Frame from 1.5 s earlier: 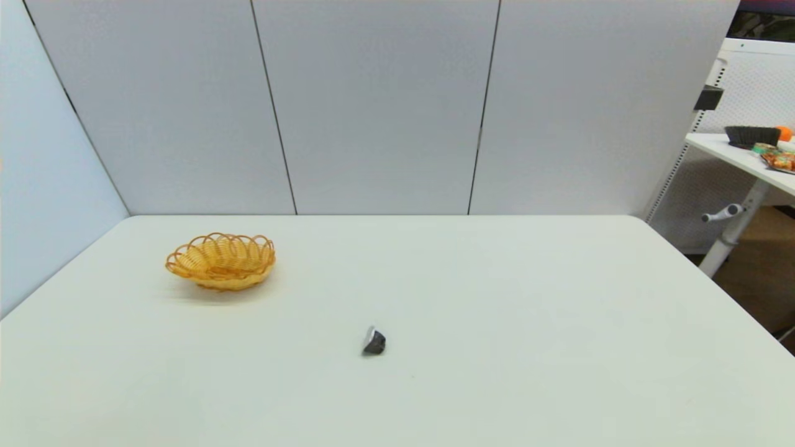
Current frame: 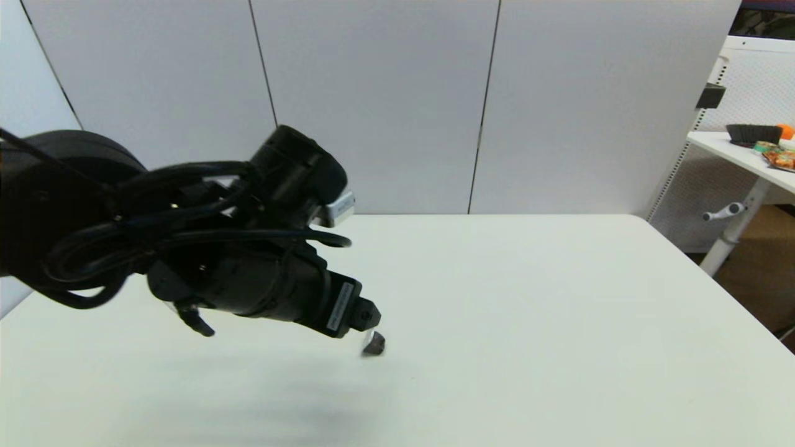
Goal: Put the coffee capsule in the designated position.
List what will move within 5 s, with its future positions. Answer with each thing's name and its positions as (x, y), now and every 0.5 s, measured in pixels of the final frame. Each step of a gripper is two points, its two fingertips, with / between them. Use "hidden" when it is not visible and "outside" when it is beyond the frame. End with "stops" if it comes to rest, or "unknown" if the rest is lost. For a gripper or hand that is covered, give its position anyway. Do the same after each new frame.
robot's left gripper: (304, 286)/(371, 314) (312, 295)/(377, 321) (326, 310)/(391, 334) (331, 326)/(397, 342) (326, 325)/(391, 339) (322, 323)/(386, 336) (321, 326)/(386, 338) (319, 328)/(384, 338) (313, 333)/(378, 342) (314, 332)/(379, 340) (317, 334)/(383, 338)

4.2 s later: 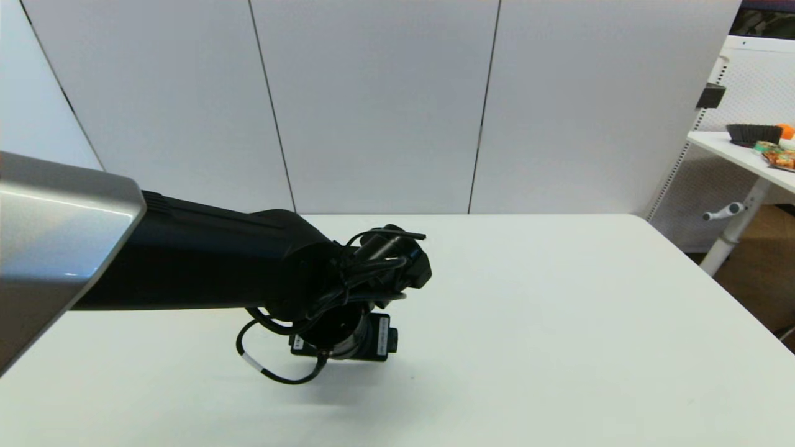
robot's left gripper: (312, 333)/(378, 341) (314, 332)/(379, 338) (318, 334)/(384, 338) (318, 335)/(384, 340) (332, 336)/(368, 339) (340, 335)/(356, 336) (294, 259)/(309, 258) (248, 180)/(262, 180) (247, 184)/(259, 184) (241, 201)/(253, 202) (225, 204)/(255, 205)

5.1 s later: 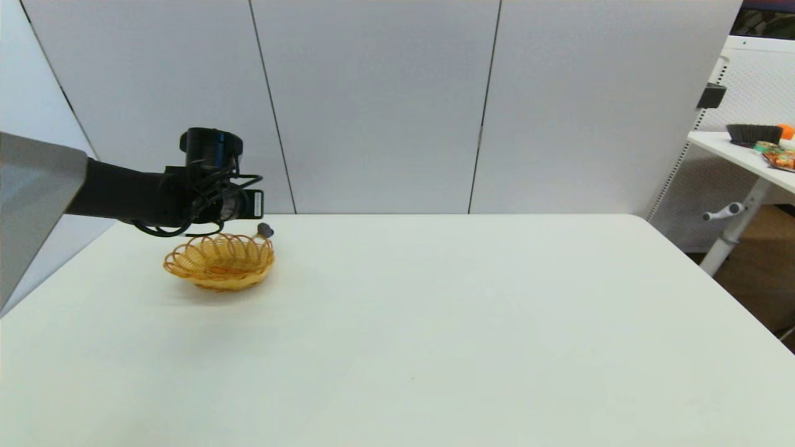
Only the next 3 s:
robot's left gripper: (220, 203)/(255, 205) (139, 175)/(201, 187) outside/(36, 277) outside outside outside outside

